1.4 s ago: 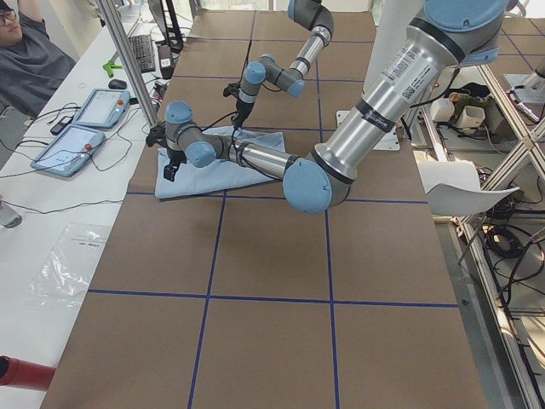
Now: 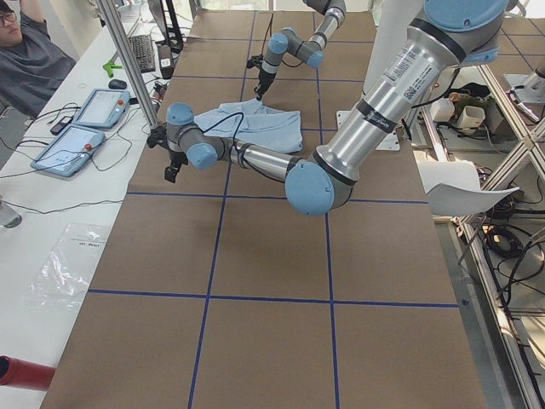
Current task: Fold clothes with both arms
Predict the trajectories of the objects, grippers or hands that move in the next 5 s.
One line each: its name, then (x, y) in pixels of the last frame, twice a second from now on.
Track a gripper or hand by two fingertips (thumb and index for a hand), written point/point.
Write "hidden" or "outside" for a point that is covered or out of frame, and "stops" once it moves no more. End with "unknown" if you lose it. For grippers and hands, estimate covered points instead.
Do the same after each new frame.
robot's right gripper: (258, 100)/(259, 100) (259, 92)/(263, 87) (250, 96)/(256, 85) (244, 118)/(248, 104) (246, 128)/(248, 112) (247, 130)/(249, 114) (248, 130)/(248, 114) (247, 130)/(248, 113) (244, 120)/(243, 103) (245, 99)/(242, 82) (250, 85)/(246, 69)

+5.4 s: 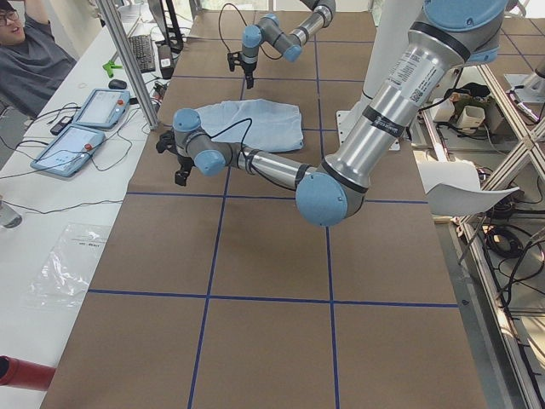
robot's left gripper: (186, 184)/(198, 167) (224, 172)/(231, 153) (259, 158)/(261, 140) (279, 154)/(279, 137) (292, 152)/(292, 136) (295, 154)/(295, 139) (295, 151)/(295, 144) (295, 147)/(295, 145) stops
robot's right gripper: (250, 88)/(247, 74) (261, 78)/(262, 66) (270, 81)/(273, 72) (274, 84)/(277, 77) (275, 84)/(278, 77) (275, 84)/(277, 77) (275, 84)/(278, 77) (276, 86)/(279, 78) (280, 92)/(286, 85) (289, 101)/(300, 95) (291, 110)/(303, 106)

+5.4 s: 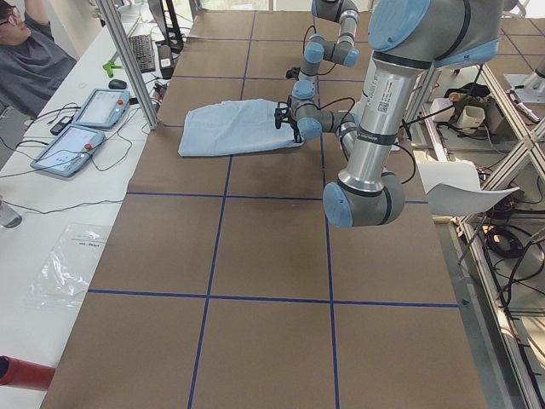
light blue shirt: (241, 129) (241, 129) (241, 128) (242, 128) (249, 126) (266, 125) (270, 126) (267, 128) (264, 130) (259, 130) (255, 129)
robot's left gripper: (296, 142)/(296, 142) (296, 141)/(296, 141) (296, 140)/(296, 140) (297, 137)/(297, 137) (306, 128)/(306, 128) (320, 111)/(320, 111) (310, 107)/(310, 107) (278, 119)/(278, 119) (257, 129)/(257, 129) (245, 139)/(245, 139) (240, 139)/(240, 139)
robot's right gripper: (292, 113)/(303, 109) (291, 116)/(302, 113) (291, 118)/(298, 116) (293, 117)/(293, 117) (302, 103)/(302, 103) (320, 84)/(320, 84) (312, 85)/(312, 85) (284, 97)/(284, 97) (262, 108)/(263, 108) (250, 115)/(251, 115) (245, 113)/(245, 113)

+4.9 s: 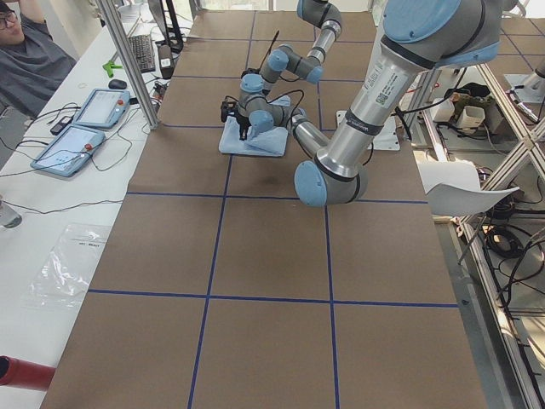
hand on the left: outside outside outside outside (11, 41)/(7, 29) (14, 43)/(11, 32) (19, 45)/(17, 35) (23, 47)/(23, 38) (22, 48)/(24, 41) stops
hand on the right: outside outside outside (19, 6)/(11, 2) (36, 7)/(33, 1) (40, 14)/(36, 7) (38, 22)/(33, 15) (37, 31)/(29, 23) (38, 32)/(31, 26) stops
robot's left gripper: (241, 139)/(241, 139) (235, 137)/(236, 136) (232, 141)/(235, 127) (242, 146)/(245, 131) (237, 152)/(241, 138) (214, 154)/(218, 140) (203, 156)/(209, 142) (189, 166)/(202, 152) (171, 192)/(190, 177) (180, 228)/(198, 208) (194, 264)/(209, 240)
robot's right gripper: (246, 113)/(246, 113) (241, 110)/(243, 109) (233, 104)/(244, 98) (231, 100)/(242, 94) (231, 100)/(242, 94) (231, 100)/(242, 94) (233, 98)/(242, 89) (234, 69)/(239, 58) (245, 30)/(244, 19) (268, 11)/(266, 4) (281, 9)/(280, 2)

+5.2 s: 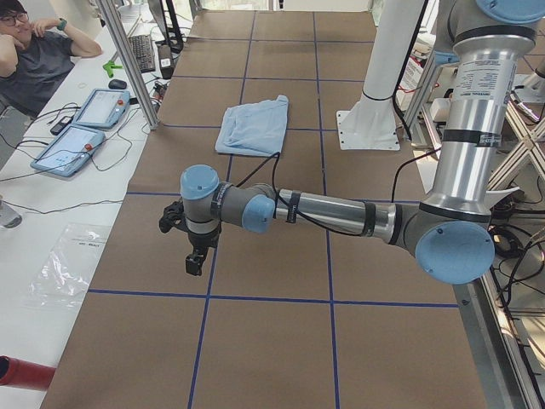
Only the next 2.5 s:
robot's left gripper: (199, 274)/(213, 249) (202, 287)/(216, 260) (209, 291)/(221, 263) (208, 285)/(222, 257) stops

